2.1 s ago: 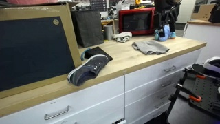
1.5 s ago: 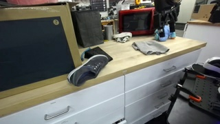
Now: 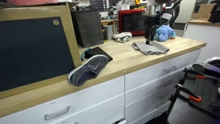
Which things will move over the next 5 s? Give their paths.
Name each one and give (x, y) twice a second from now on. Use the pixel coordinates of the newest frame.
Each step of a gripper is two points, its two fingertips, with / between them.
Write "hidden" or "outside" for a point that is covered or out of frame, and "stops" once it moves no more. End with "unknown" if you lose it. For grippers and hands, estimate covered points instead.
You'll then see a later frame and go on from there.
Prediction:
grey towel: (151, 48) (151, 48) (151, 48) (151, 48) (151, 48) (149, 49) (147, 49) (146, 45) (147, 44) (147, 44) (148, 45)
gripper: (151, 41)/(148, 44) (150, 47)/(148, 51) (154, 48)/(153, 53) (157, 51)/(157, 55) (156, 53)/(156, 53) (151, 54)/(151, 54) (146, 47)/(146, 48) (146, 38)/(145, 38) (147, 35)/(147, 35) (147, 33)/(147, 34) (146, 28)/(144, 31)

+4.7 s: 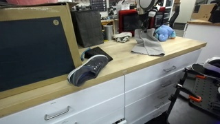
grey towel: (147, 43) (148, 47) (148, 48) (148, 48) (148, 48) (147, 48) (139, 50) (137, 51) stops
gripper: (146, 32)/(146, 32) (146, 26)/(143, 29) (147, 31)/(141, 35) (145, 39)/(142, 41) (143, 47)/(143, 47) (135, 51)/(135, 51) (126, 54)/(126, 54) (121, 55)/(120, 55) (130, 49)/(129, 49) (136, 43)/(136, 43) (137, 45)/(137, 45)

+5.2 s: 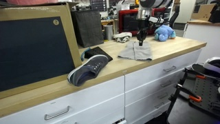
grey towel: (136, 51) (136, 51) (136, 51) (138, 51) (144, 49) (153, 48) stops
gripper: (141, 46)/(141, 46) (144, 47)/(144, 47) (144, 56)/(144, 56) (146, 56)/(146, 56) (159, 50)/(159, 50) (171, 47)/(171, 47) (172, 43)/(172, 43) (155, 35)/(155, 35) (136, 39)/(136, 39) (131, 45)/(130, 45) (131, 45)/(131, 45)

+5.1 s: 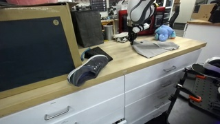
grey towel: (153, 48) (153, 48) (153, 48) (151, 48) (146, 50) (140, 51) (138, 52) stops
gripper: (132, 44)/(131, 44) (135, 39)/(135, 39) (140, 43)/(140, 43) (137, 48)/(137, 48) (133, 48)/(133, 48) (126, 52)/(126, 52) (133, 49)/(132, 50) (143, 44)/(141, 48) (146, 40)/(142, 43) (151, 36)/(147, 39) (148, 44)/(144, 47)

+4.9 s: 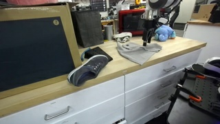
grey towel: (138, 52) (138, 52) (139, 51) (141, 50) (142, 48) (144, 47) stops
gripper: (149, 43)/(145, 46) (145, 47)/(142, 51) (145, 42)/(140, 46) (151, 39)/(148, 42) (155, 42)/(155, 43) (158, 38)/(158, 38) (157, 29)/(155, 30) (153, 28)/(146, 31) (140, 35)/(132, 37) (132, 40)/(124, 42) (126, 44)/(119, 46)

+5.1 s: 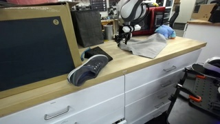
grey towel: (145, 46) (145, 47) (142, 48) (138, 49) (136, 51) stops
gripper: (125, 45)/(119, 47) (121, 46)/(119, 47) (117, 46)/(117, 46) (115, 45)/(115, 45) (119, 39)/(115, 39) (131, 32)/(122, 31) (130, 38)/(122, 38) (126, 43)/(121, 44) (124, 43)/(122, 44) (124, 42)/(123, 43) (125, 39)/(123, 40)

